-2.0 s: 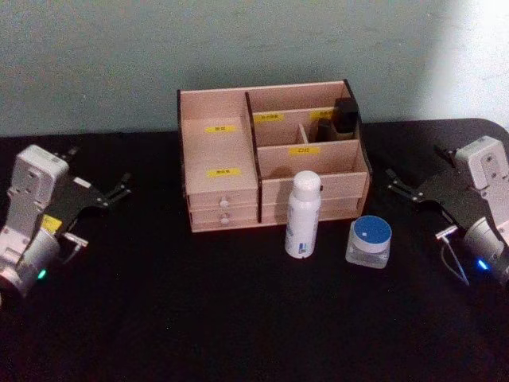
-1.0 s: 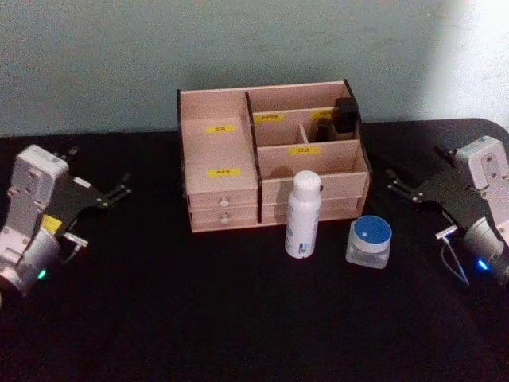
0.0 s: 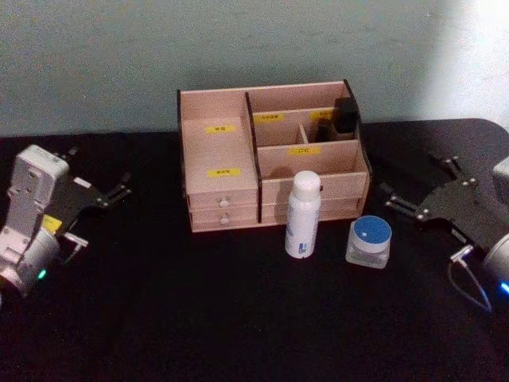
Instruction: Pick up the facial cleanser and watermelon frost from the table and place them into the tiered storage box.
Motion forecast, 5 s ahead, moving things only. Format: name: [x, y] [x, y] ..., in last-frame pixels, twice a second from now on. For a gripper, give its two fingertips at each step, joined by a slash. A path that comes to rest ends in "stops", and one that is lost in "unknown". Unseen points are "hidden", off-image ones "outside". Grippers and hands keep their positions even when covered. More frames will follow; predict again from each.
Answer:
robot's right gripper: [384, 186]/[430, 154] [340, 206]/[379, 169] [316, 224]/[352, 187] [304, 232]/[339, 196] [299, 224]/[334, 192] [292, 220]/[326, 189] [287, 219]/[320, 190] [285, 219]/[319, 190] [285, 218]/[319, 190] [288, 215]/[316, 192] [292, 212]/[312, 195]

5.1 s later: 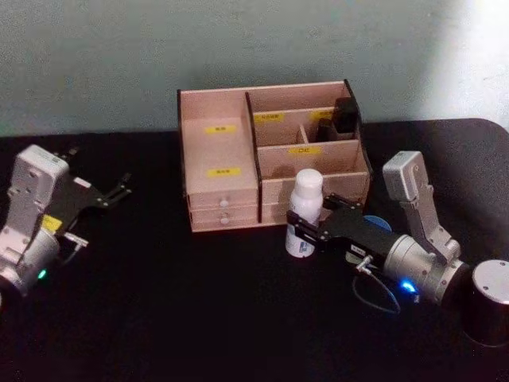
white bottle: [305, 213] [304, 214] [307, 185] [312, 136] [312, 107] [303, 99] [298, 100] [294, 102] [290, 104] [289, 109] [289, 114]
robot's right gripper: [292, 212]/[312, 195] [291, 213]/[310, 195] [295, 188]/[315, 169] [299, 129]/[322, 113] [300, 102]/[323, 89] [291, 95]/[314, 82] [285, 92]/[308, 79] [280, 91]/[302, 79] [277, 99]/[299, 86] [276, 108]/[298, 95] [276, 115]/[298, 103]

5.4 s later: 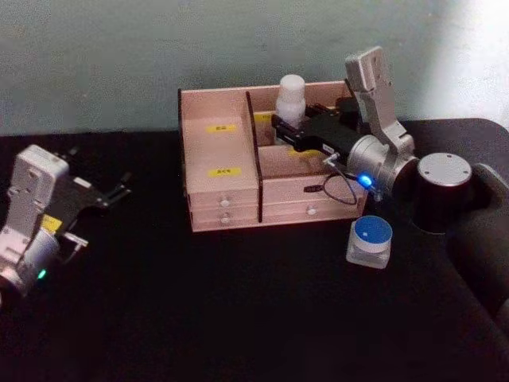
robot's right gripper: [277, 117]/[298, 105] [276, 118]/[301, 104] [271, 121]/[307, 101] [275, 106]/[313, 85] [310, 96]/[351, 75] [358, 142]/[399, 117] [382, 192]/[421, 165] [373, 223]/[409, 198] [365, 232]/[400, 207] [361, 236]/[395, 211] [357, 241]/[391, 216]

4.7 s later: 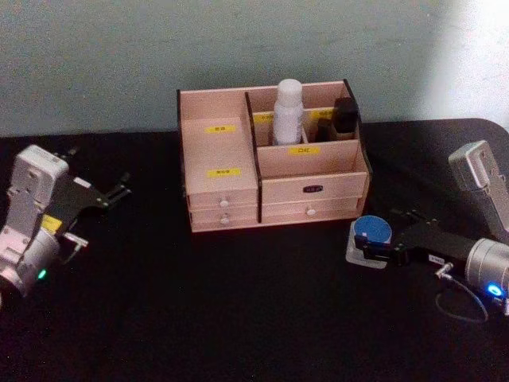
clear jar with blue lid: [369, 242] [369, 242] [369, 242] [369, 242] [369, 242] [369, 242] [370, 240] [370, 240] [366, 238] [348, 228] [316, 206]
robot's right gripper: [359, 238]/[393, 213] [357, 242]/[391, 217] [357, 242]/[391, 217] [356, 244]/[390, 219] [356, 242]/[390, 218] [357, 243]/[390, 218] [360, 239]/[385, 221] [360, 239]/[385, 221] [359, 239]/[383, 220] [339, 228]/[362, 207] [306, 206]/[327, 183]

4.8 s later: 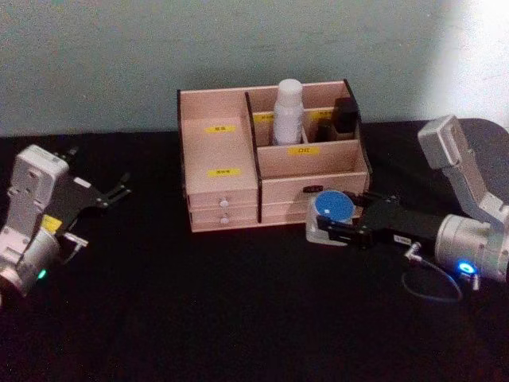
clear jar with blue lid: [330, 217] [296, 190] [268, 166] [245, 154] [236, 155] [228, 156] [223, 155] stops
robot's right gripper: [319, 216]/[341, 194] [285, 188]/[307, 165] [259, 166]/[281, 144] [234, 155]/[255, 132] [222, 157]/[244, 135] [217, 156]/[238, 135] [211, 155]/[233, 134] [210, 152]/[232, 132] [212, 151]/[234, 132] [211, 152]/[234, 133] [208, 156]/[238, 130]

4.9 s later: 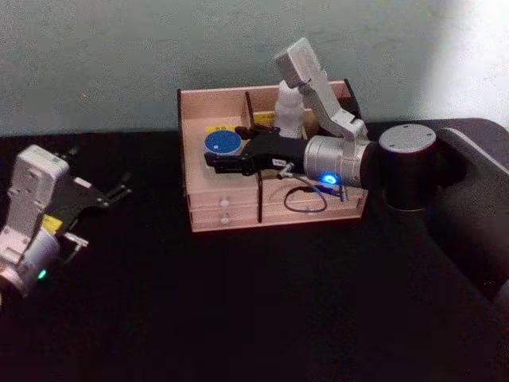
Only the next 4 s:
robot's right gripper: [209, 155]/[237, 130] [208, 156]/[238, 129] [215, 139]/[247, 109] [270, 142]/[303, 109] [367, 145]/[407, 123] [419, 146]/[468, 136] [414, 167]/[462, 157] stops

